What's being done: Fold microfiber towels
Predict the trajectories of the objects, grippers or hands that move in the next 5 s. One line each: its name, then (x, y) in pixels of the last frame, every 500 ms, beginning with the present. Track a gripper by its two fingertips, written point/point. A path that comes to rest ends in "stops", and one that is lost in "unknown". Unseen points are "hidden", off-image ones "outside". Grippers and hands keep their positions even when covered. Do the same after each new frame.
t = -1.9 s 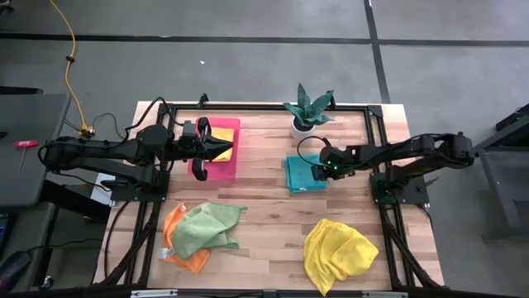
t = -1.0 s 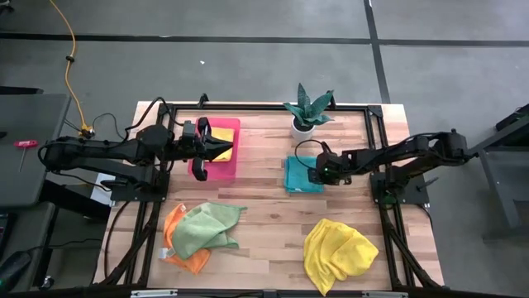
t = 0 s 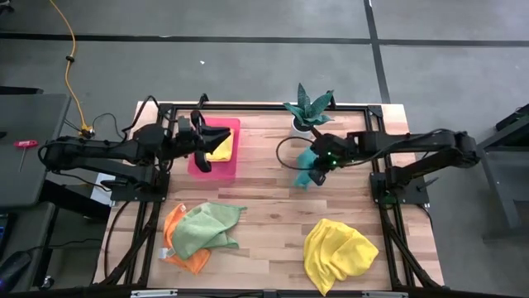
teal folded towel: (308, 167) (294, 185) (281, 203) (269, 217) (267, 216) (265, 215) (257, 202) (238, 174) (224, 151) (221, 149) (217, 147)
robot's left gripper: (231, 129)/(231, 132) (254, 145)/(253, 159) (272, 175)/(265, 187) (271, 198)/(262, 209) (268, 206)/(258, 215) (262, 208)/(257, 213) (253, 200)/(253, 200) (232, 177)/(232, 177) (216, 137)/(216, 137) (224, 143)/(224, 143) (215, 138)/(215, 138)
robot's right gripper: (310, 166)/(310, 166) (296, 182)/(296, 182) (283, 210)/(283, 210) (275, 212)/(275, 212) (273, 209)/(273, 209) (272, 208)/(272, 208) (273, 198)/(273, 197) (288, 174)/(288, 163) (292, 156)/(293, 145) stops

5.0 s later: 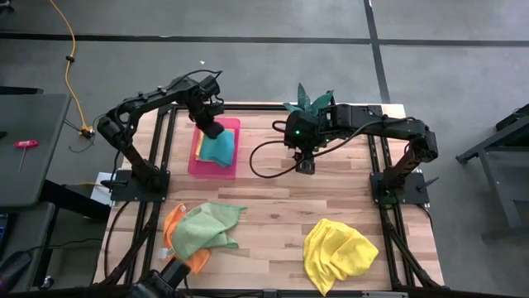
robot's left gripper: (215, 138)/(215, 138) (209, 132)/(209, 132) (206, 127)/(208, 130) (210, 113)/(216, 120) (221, 132)/(221, 133) (223, 134)/(223, 134) (229, 139)/(229, 139) (216, 131)/(216, 131) (213, 137)/(213, 137) (231, 123)/(231, 123) (225, 151)/(225, 151)
robot's right gripper: (294, 158)/(295, 147) (292, 157)/(294, 146) (290, 157)/(292, 146) (289, 156)/(291, 145) (289, 156)/(290, 145) (288, 156)/(289, 145) (287, 155)/(289, 144) (285, 154)/(286, 143) (283, 154)/(285, 142) (310, 156)/(312, 145) (304, 166)/(306, 155)

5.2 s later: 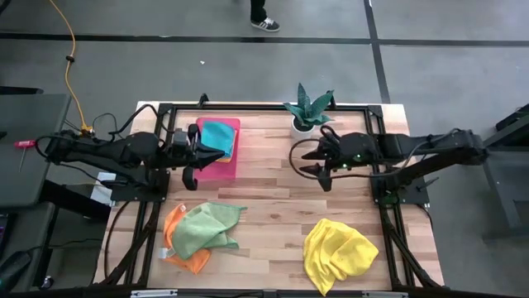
yellow microfiber towel: (338, 253) (338, 253) (338, 253) (338, 253) (338, 253) (338, 253) (338, 253) (337, 251) (322, 246) (300, 220) (299, 169)
robot's left gripper: (225, 153)/(225, 153) (225, 153)/(225, 153) (226, 152)/(226, 152) (225, 149)/(225, 150) (225, 148)/(226, 150) (225, 147)/(225, 149) (225, 146)/(225, 148) (224, 144)/(225, 145) (223, 140)/(223, 142) (241, 154)/(241, 157) (277, 160)/(279, 168)
robot's right gripper: (300, 169)/(302, 159) (300, 179)/(301, 170) (316, 249)/(317, 237) (321, 292)/(330, 284) (318, 296)/(330, 292) (319, 296)/(331, 295) (319, 294)/(331, 292) (322, 289)/(322, 289) (301, 259)/(301, 259) (312, 179)/(312, 179) (314, 154)/(314, 154)

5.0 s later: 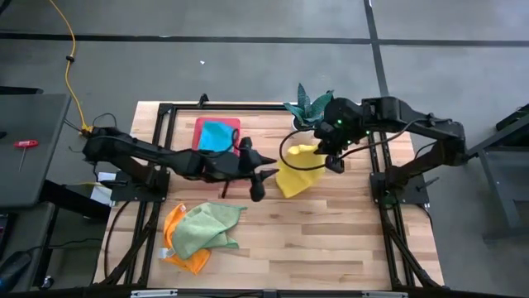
yellow microfiber towel: (299, 169) (294, 183) (294, 185) (294, 185) (294, 185) (294, 185) (294, 183) (294, 182) (294, 168) (294, 144) (295, 120)
robot's left gripper: (277, 160)/(279, 168) (263, 149)/(265, 157) (265, 172)/(266, 180) (270, 184)/(270, 191) (275, 187)/(275, 194) (278, 185)/(277, 192) (278, 175)/(277, 182) (277, 172)/(277, 172) (266, 151)/(266, 151) (256, 104)/(256, 104) (250, 95)/(250, 95)
robot's right gripper: (314, 154)/(314, 154) (299, 187)/(299, 187) (304, 197)/(304, 197) (304, 196)/(304, 196) (304, 195)/(304, 195) (304, 195)/(304, 195) (303, 195)/(303, 195) (303, 194)/(303, 194) (311, 170)/(311, 170) (329, 123)/(329, 123) (343, 116)/(343, 116)

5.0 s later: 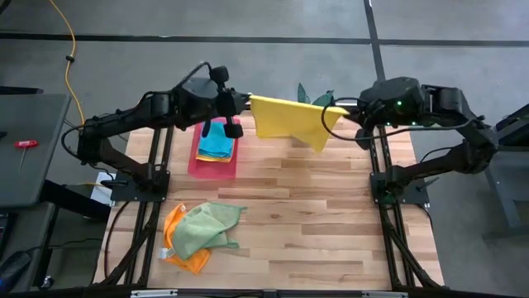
yellow microfiber towel: (295, 120) (288, 161) (287, 176) (285, 191) (283, 207) (281, 206) (282, 205) (283, 205) (283, 205) (284, 204) (291, 202)
robot's left gripper: (250, 95)/(250, 95) (247, 174)/(247, 174) (238, 217)/(238, 217) (247, 196)/(247, 196) (245, 202)/(245, 202) (249, 184)/(249, 184) (253, 181)/(253, 181) (254, 176)/(254, 177) (249, 163)/(251, 169) (255, 183)/(256, 189) (254, 191)/(254, 191)
robot's right gripper: (343, 116)/(343, 116) (335, 172)/(335, 172) (327, 237)/(327, 237) (329, 213)/(329, 213) (326, 212)/(326, 212) (326, 204)/(326, 204) (327, 204)/(327, 204) (327, 205)/(328, 205) (334, 200)/(342, 196) (320, 224)/(321, 223) (317, 219)/(317, 219)

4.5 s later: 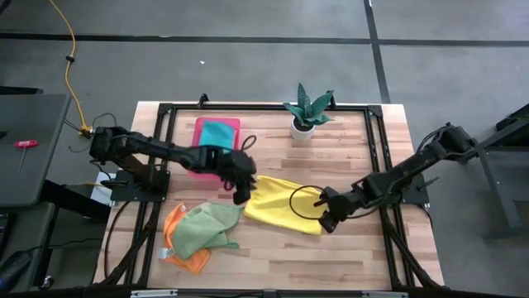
yellow microfiber towel: (284, 204) (291, 202) (297, 200) (302, 197) (301, 195) (301, 193) (304, 192) stops
robot's left gripper: (255, 183)/(256, 189) (254, 191)/(254, 191) (257, 181)/(257, 181) (269, 184)/(269, 184) (272, 183)/(272, 183) (263, 172)/(263, 172) (270, 166)/(270, 166) (284, 202)/(284, 202) stops
robot's right gripper: (320, 224)/(321, 223) (317, 219)/(317, 219) (338, 193)/(338, 193) (335, 200)/(335, 200) (332, 207)/(332, 207) (334, 212)/(334, 212) (331, 197)/(331, 197) (333, 178)/(333, 178) (338, 159)/(338, 159) (337, 179)/(337, 179) (333, 163)/(333, 163)

